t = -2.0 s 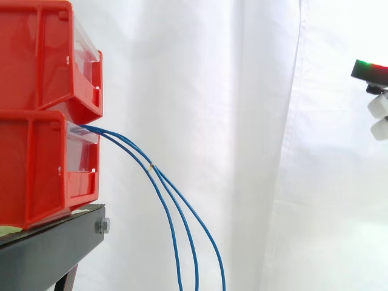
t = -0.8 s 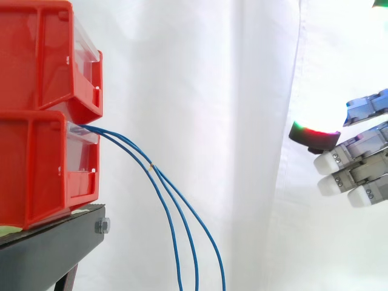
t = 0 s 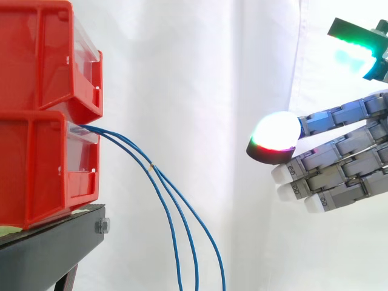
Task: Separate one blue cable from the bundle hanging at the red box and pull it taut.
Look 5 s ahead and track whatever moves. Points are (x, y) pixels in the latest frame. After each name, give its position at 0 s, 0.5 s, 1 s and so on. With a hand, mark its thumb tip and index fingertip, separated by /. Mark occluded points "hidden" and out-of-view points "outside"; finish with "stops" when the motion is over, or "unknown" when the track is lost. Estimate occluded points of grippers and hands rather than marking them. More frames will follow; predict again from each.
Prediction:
blue cable: (177, 191) (177, 191) (177, 191) (177, 191) (177, 191) (177, 191) (178, 191) (187, 186) (204, 172) (185, 184) (186, 184)
blue cable: (169, 192) (169, 192) (169, 192) (169, 192) (169, 192) (169, 192) (171, 192) (182, 185) (198, 170) (182, 182) (182, 182)
blue cable: (159, 193) (159, 193) (159, 193) (159, 193) (159, 193) (159, 193) (162, 192) (180, 184) (196, 170) (179, 181) (180, 182)
five-fingered robot hand: (333, 57)/(263, 131) (320, 72)/(249, 147) (278, 99)/(214, 167) (241, 133)/(174, 200) (203, 156)/(130, 226) (199, 150)/(122, 219) (199, 141)/(122, 209) (198, 139)/(139, 187) (195, 132)/(158, 169) (192, 158)/(152, 196) (190, 151)/(152, 193)

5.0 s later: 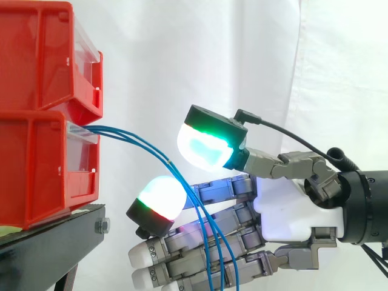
blue cable: (186, 184) (192, 182) (195, 179) (198, 175) (201, 172) (207, 164) (224, 146) (233, 136) (230, 137) (232, 134) (232, 133)
blue cable: (182, 182) (189, 179) (192, 177) (194, 174) (197, 171) (192, 173) (180, 181) (173, 186) stops
blue cable: (180, 182) (187, 179) (190, 177) (193, 174) (196, 170) (190, 173) (178, 183) (169, 189) stops
five-fingered robot hand: (190, 151)/(152, 193) (189, 162)/(162, 188) (190, 160)/(169, 185) (189, 151)/(171, 183) (189, 156)/(172, 180) (196, 144)/(179, 170) (209, 119)/(196, 149) (213, 106)/(205, 137) (213, 118)/(205, 138) (210, 107)/(204, 134) (211, 114)/(204, 135)

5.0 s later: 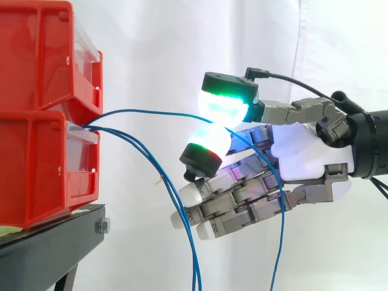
blue cable: (232, 133) (234, 135) (231, 136) (226, 150) (221, 168) (222, 169) (234, 157) (246, 146) (258, 135) stops
five-fingered robot hand: (211, 114)/(204, 135) (211, 107)/(206, 135) (210, 119)/(206, 139) (207, 132)/(201, 156) (204, 150)/(197, 174) (205, 152)/(200, 175) (219, 141)/(216, 165) (233, 131)/(233, 155) (247, 121)/(249, 145) stops

